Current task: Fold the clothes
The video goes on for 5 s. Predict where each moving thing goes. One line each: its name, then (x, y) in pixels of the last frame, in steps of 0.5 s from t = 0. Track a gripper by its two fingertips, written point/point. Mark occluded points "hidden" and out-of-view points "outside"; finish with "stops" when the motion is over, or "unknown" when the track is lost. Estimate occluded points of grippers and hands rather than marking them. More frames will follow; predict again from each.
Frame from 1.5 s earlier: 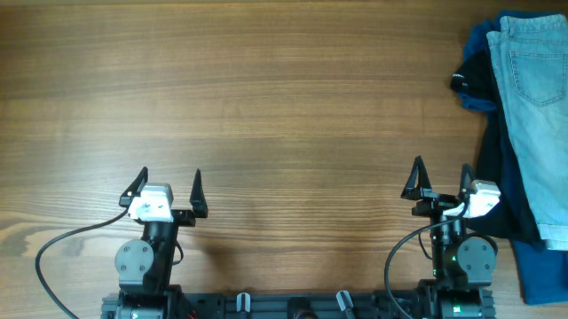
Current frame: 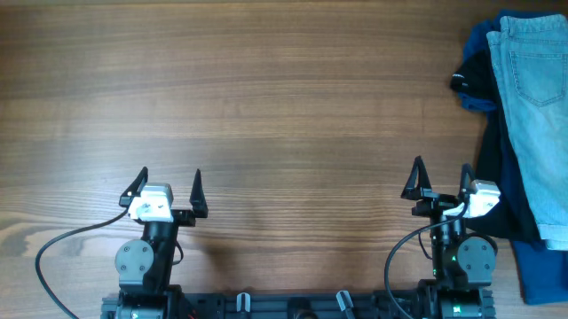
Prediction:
robot's right gripper: (419, 158)/(463, 164) (419, 158)/(463, 164) (419, 158)/(463, 164) (421, 157)/(461, 165) (436, 170)/(480, 163) (454, 44)/(515, 55) (490, 30)/(530, 35) (485, 51)/(515, 53) (491, 54)/(513, 56) (491, 57)/(512, 57) (507, 54)/(508, 54)

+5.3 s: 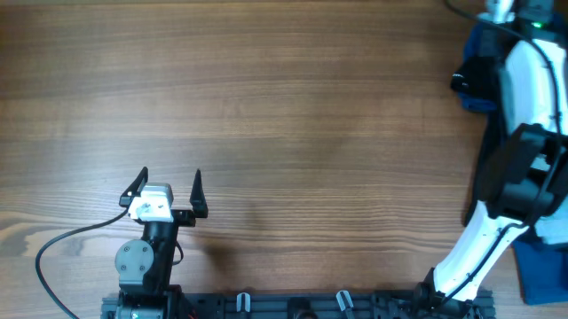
light blue denim shorts: (542, 123) (361, 146) (300, 154) (300, 154) (300, 154) (300, 154) (301, 154) (304, 154) (307, 155) (307, 155) (305, 161)
robot's left gripper: (148, 168)/(197, 171) (148, 168)/(197, 171) (148, 168)/(197, 171) (144, 167)/(193, 170) (172, 115)/(219, 130) (220, 98)/(233, 98) (228, 106)/(228, 106) (218, 123)/(218, 123) (189, 130)/(189, 130) (223, 158)/(223, 158) (219, 176)/(219, 176)
robot's right gripper: (499, 36)/(500, 36) (232, 118)/(233, 118) (289, 116)/(317, 111) (368, 141)/(390, 145) (371, 145)/(393, 150) (384, 145)/(394, 148) (389, 145)/(390, 145) (399, 156)/(399, 156) (404, 148)/(411, 151) (401, 161)/(410, 166) (389, 184)/(398, 187)

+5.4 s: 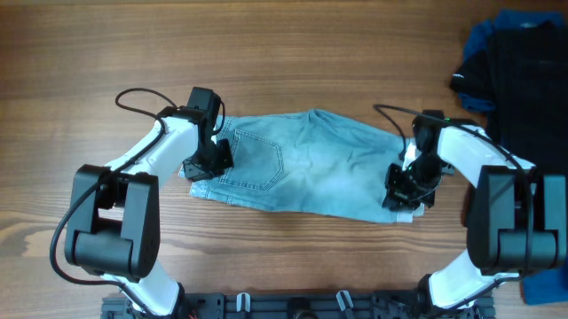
light blue denim shorts: (304, 167) (300, 174) (300, 174) (300, 174) (300, 174) (300, 174) (300, 174) (300, 174) (299, 175) (297, 176) (290, 166)
robot's left gripper: (219, 176)/(219, 176) (208, 181)/(208, 181) (180, 198)/(213, 187) (186, 202)/(208, 193) (183, 198)/(202, 187) (182, 199)/(202, 188) (182, 194)/(194, 185) (180, 195)/(194, 184) (188, 190)/(188, 190) (183, 181)/(183, 181) (180, 109)/(181, 109)
robot's right gripper: (385, 207)/(391, 210) (383, 200)/(391, 203) (386, 201)/(400, 206) (382, 207)/(413, 224) (382, 217)/(405, 235) (395, 225)/(396, 225) (392, 224)/(393, 224) (392, 223)/(393, 224) (392, 223)/(393, 224) (395, 192)/(395, 192) (397, 123)/(398, 124)

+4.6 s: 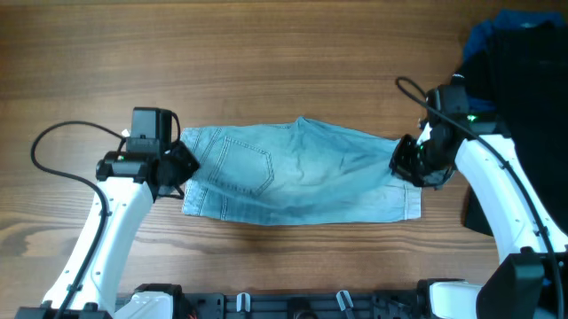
light blue denim shorts: (297, 175) (288, 164) (286, 159) (284, 152) (282, 138) (288, 122) (288, 120) (288, 118) (287, 120) (285, 123) (282, 128)
robot's left gripper: (183, 170)/(183, 169) (181, 98)/(181, 98) (183, 87)/(183, 87) (183, 88)/(183, 88) (171, 66)/(171, 66) (184, 44)/(184, 44) (180, 34)/(202, 16) (204, 90)/(204, 89) (201, 111)/(201, 111) (193, 142)/(193, 142) (188, 114)/(188, 114)
robot's right gripper: (396, 173)/(396, 174) (397, 116)/(398, 116) (396, 105)/(397, 105) (385, 96)/(385, 96) (400, 76)/(400, 77) (408, 58)/(408, 59) (403, 12)/(414, 41) (388, 90)/(389, 90) (384, 103)/(385, 103) (398, 111)/(407, 114) (378, 96)/(378, 96)

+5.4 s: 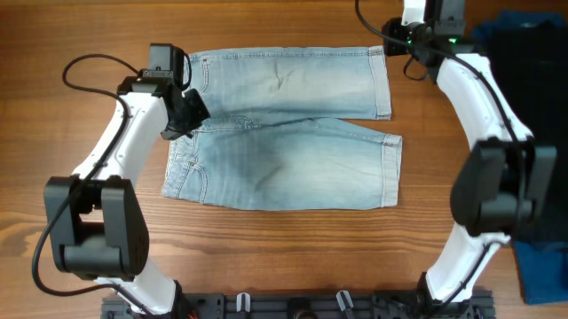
light blue denim shorts: (282, 128) (282, 128) (282, 127) (282, 126) (283, 126) (286, 128) (289, 130) (289, 130) (295, 130) (317, 131) (317, 132)
robot's left gripper: (194, 122)/(194, 122) (195, 123)/(195, 123) (195, 124)/(195, 124) (195, 124)/(195, 124) (213, 92)/(213, 92) (239, 105)/(239, 105) (257, 84)/(257, 84) (286, 100)/(286, 100) (284, 107)/(284, 107) (262, 79)/(262, 79) (247, 86)/(247, 86)
robot's right gripper: (384, 30)/(390, 29) (374, 54)/(386, 51) (376, 56)/(376, 56) (386, 45)/(386, 45) (382, 75)/(382, 75) (378, 116)/(378, 116) (356, 93)/(358, 93) (328, 112)/(328, 112) (338, 116)/(338, 116) (392, 102)/(392, 102) (405, 94)/(406, 94)

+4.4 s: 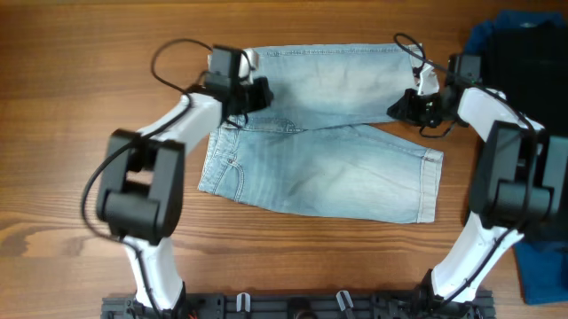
light blue denim shorts: (317, 131) (317, 132) (318, 133) (316, 133) (316, 133) (312, 131) (306, 129) (297, 126) (285, 121) stops
robot's left gripper: (272, 94)/(272, 94) (246, 80)/(247, 80) (236, 89)/(236, 89) (198, 75)/(202, 73) (217, 122)/(229, 118) (213, 121)/(225, 117) (223, 119)/(223, 119) (188, 121)/(189, 121) (182, 100)/(182, 100) (160, 117)/(196, 94) (160, 117)/(195, 94)
robot's right gripper: (389, 111)/(389, 111) (409, 82)/(410, 82) (398, 127)/(398, 127) (394, 96)/(413, 101) (412, 82)/(454, 90) (412, 77)/(454, 85) (413, 76)/(455, 84) (413, 76)/(454, 84) (413, 76)/(455, 84) (405, 124)/(405, 124) (389, 123)/(389, 123)

